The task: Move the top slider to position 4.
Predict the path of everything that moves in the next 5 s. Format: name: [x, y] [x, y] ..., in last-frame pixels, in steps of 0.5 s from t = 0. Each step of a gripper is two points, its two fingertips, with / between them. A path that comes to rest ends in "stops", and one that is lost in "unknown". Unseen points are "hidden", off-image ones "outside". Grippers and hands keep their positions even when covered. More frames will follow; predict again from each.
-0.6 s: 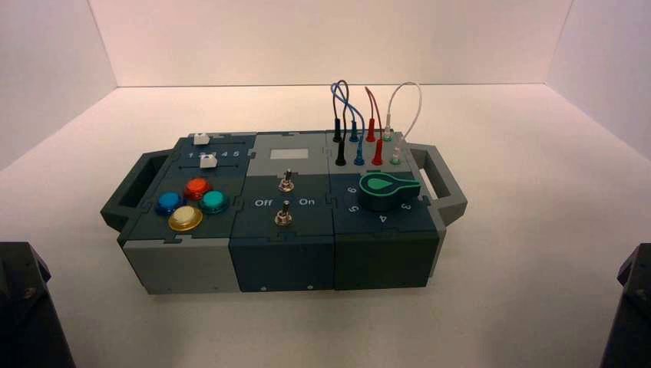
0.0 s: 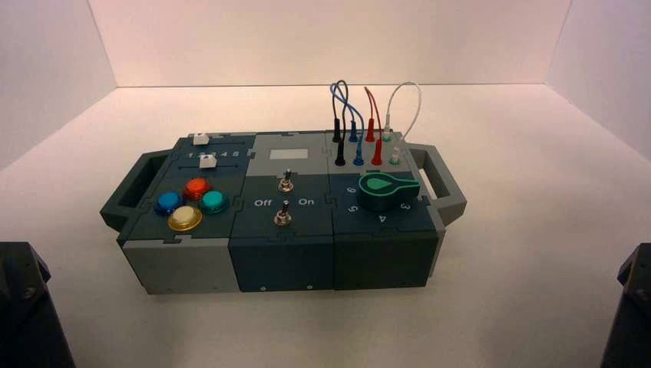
white slider knob: [201, 138] [201, 138] [201, 138] [201, 138] [201, 138] [201, 138] [202, 138] [203, 138] [216, 138] [222, 138] [224, 138]
robot's left gripper: outside outside [88, 15]/[88, 15] [128, 68]/[128, 68] [164, 102]/[164, 102] [180, 129]/[180, 129] [183, 137]/[183, 137] [191, 136]/[191, 136] [209, 142]/[209, 142] [214, 143]/[214, 143] [216, 144]/[216, 144]
robot's right gripper: outside outside [436, 26]/[436, 26] [401, 38]/[401, 38] [377, 29]/[377, 29] stops

